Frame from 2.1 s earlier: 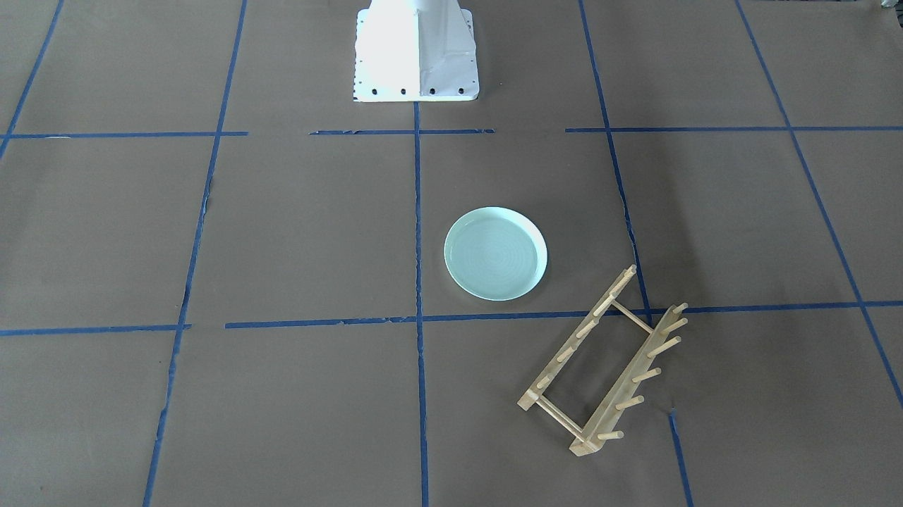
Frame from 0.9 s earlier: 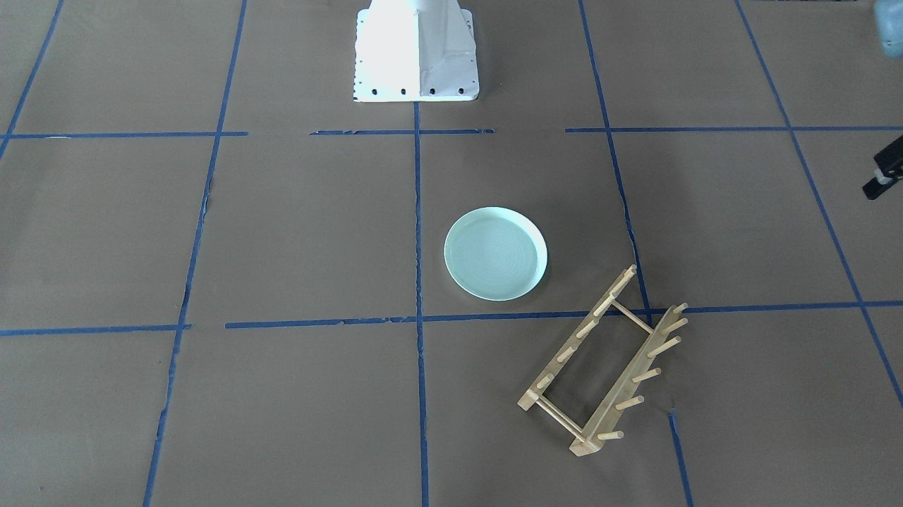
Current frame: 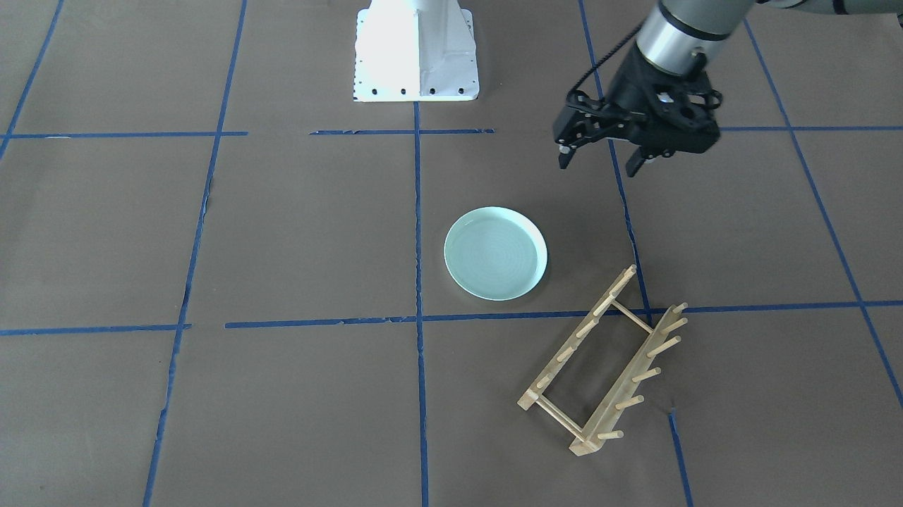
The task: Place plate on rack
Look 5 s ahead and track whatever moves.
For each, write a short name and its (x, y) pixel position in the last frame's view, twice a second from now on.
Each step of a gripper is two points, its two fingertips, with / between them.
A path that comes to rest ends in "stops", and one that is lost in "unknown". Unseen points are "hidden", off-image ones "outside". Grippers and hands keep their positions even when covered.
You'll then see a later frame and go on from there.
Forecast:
pale green plate: (495, 254) (495, 254) (495, 254) (495, 254) (495, 254) (495, 254) (495, 253) (493, 250) (491, 246) (511, 205) (543, 197)
robot's left gripper: (628, 175)/(567, 166) (556, 165)/(493, 159) (513, 202)/(457, 199) (489, 245)/(438, 244) (481, 257)/(432, 254) (478, 261)/(434, 259) (472, 262)/(438, 260) (457, 262)/(451, 262) (445, 242)/(443, 242) (449, 185)/(448, 185) (490, 176)/(488, 176)

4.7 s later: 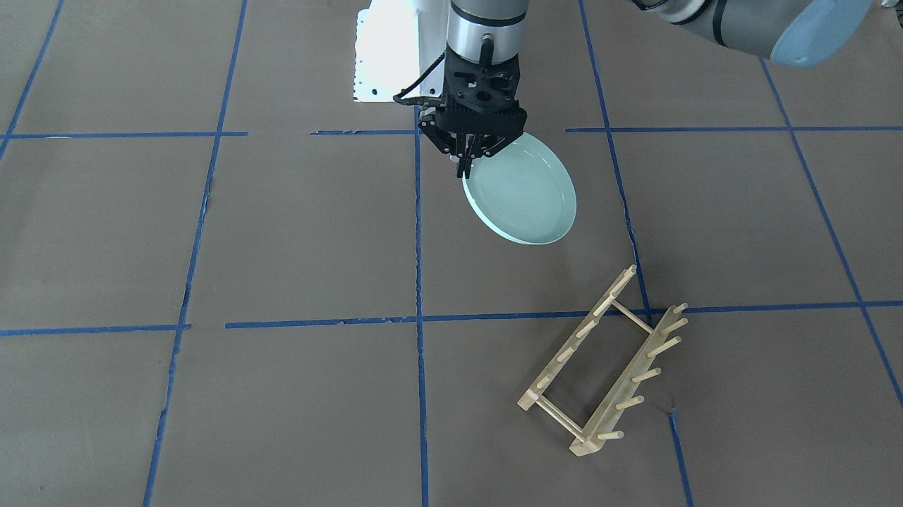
pale green plate: (519, 187) (561, 205) (569, 235) (573, 269) (592, 305) (611, 342) (622, 369) (619, 373) (619, 376) (614, 378) (608, 382)
robot's left gripper: (463, 176)/(461, 176) (507, 181)/(505, 180) (528, 208)/(526, 207) (564, 245)/(563, 245) (625, 296)/(626, 295) (662, 346)/(663, 346) (651, 361)/(652, 361) (646, 364)/(647, 364) (649, 372)/(650, 372) (642, 377)/(643, 377) (636, 380)/(637, 381)

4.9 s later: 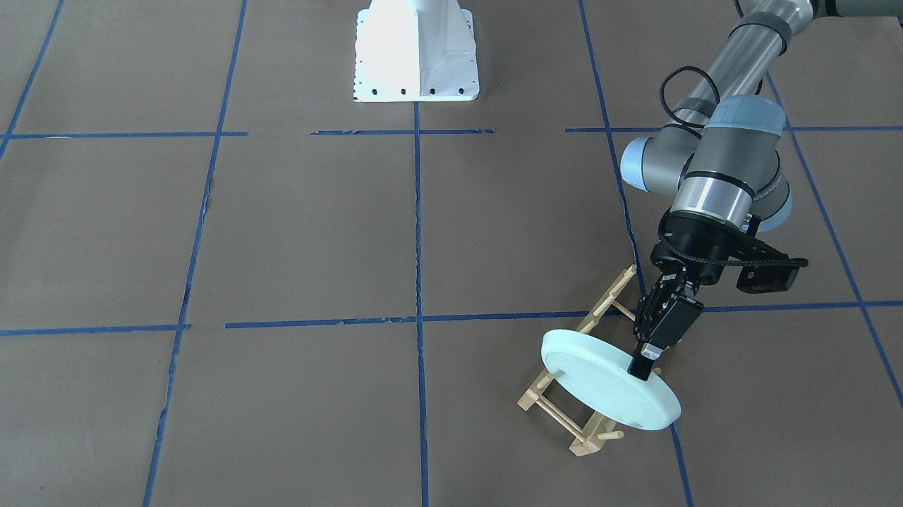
pale green plate: (611, 380) (602, 388) (595, 393) stops
robot's left gripper: (636, 379)/(637, 379) (633, 380)/(634, 381) (628, 368)/(643, 374) (643, 348)/(648, 345) (721, 329)/(689, 310) (796, 315)/(734, 296) (848, 315)/(776, 302) outside/(868, 272) outside outside outside

